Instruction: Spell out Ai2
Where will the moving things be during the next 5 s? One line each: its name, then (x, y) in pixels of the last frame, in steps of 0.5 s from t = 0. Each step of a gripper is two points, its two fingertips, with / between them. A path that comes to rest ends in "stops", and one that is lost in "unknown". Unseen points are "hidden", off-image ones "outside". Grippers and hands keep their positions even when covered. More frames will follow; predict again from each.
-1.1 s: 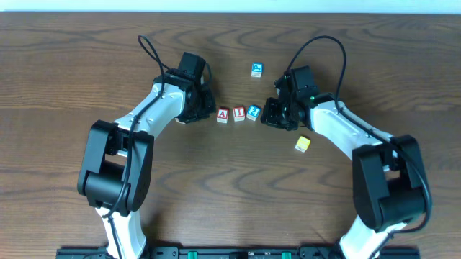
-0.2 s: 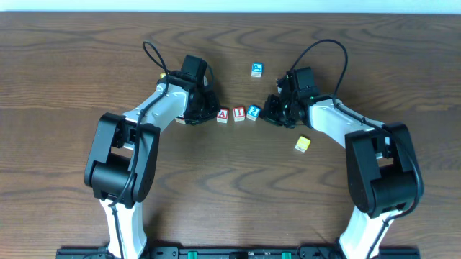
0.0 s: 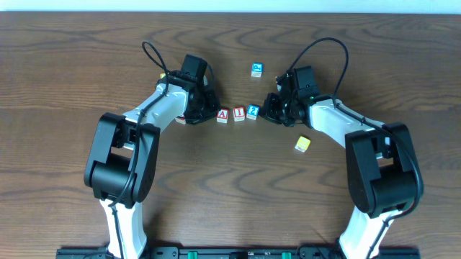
robot's left gripper: (216, 112)/(217, 112) (221, 112)/(222, 112) (222, 111)/(222, 111) (221, 111)/(222, 111) (220, 111)/(220, 111) (208, 106)/(208, 105) (184, 97)/(184, 97) (162, 144)/(200, 149) (159, 151)/(197, 156) (108, 151)/(149, 148) (100, 175)/(136, 166)
robot's right gripper: (260, 112)/(260, 112) (258, 112)/(258, 112) (255, 113)/(255, 113) (254, 113)/(254, 113) (257, 116)/(257, 116) (270, 102)/(270, 102) (306, 98)/(306, 98) (316, 176)/(357, 166) (317, 191)/(358, 182) stops

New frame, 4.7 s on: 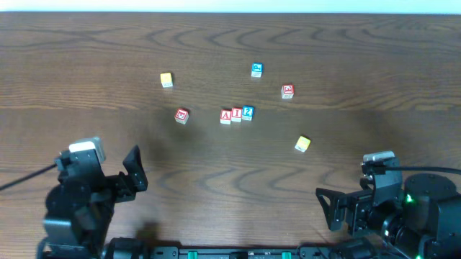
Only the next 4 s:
robot's left gripper: (93, 155)/(135, 150) (103, 178)/(138, 169) (109, 182)/(142, 173) stops
robot's right gripper: (317, 191)/(358, 182) (317, 191)/(358, 182) (317, 191)/(358, 182) (317, 191)/(358, 182) (317, 191)/(358, 182) (325, 167)/(370, 152) (317, 181)/(355, 170) (311, 186)/(347, 176) (311, 186)/(347, 176)

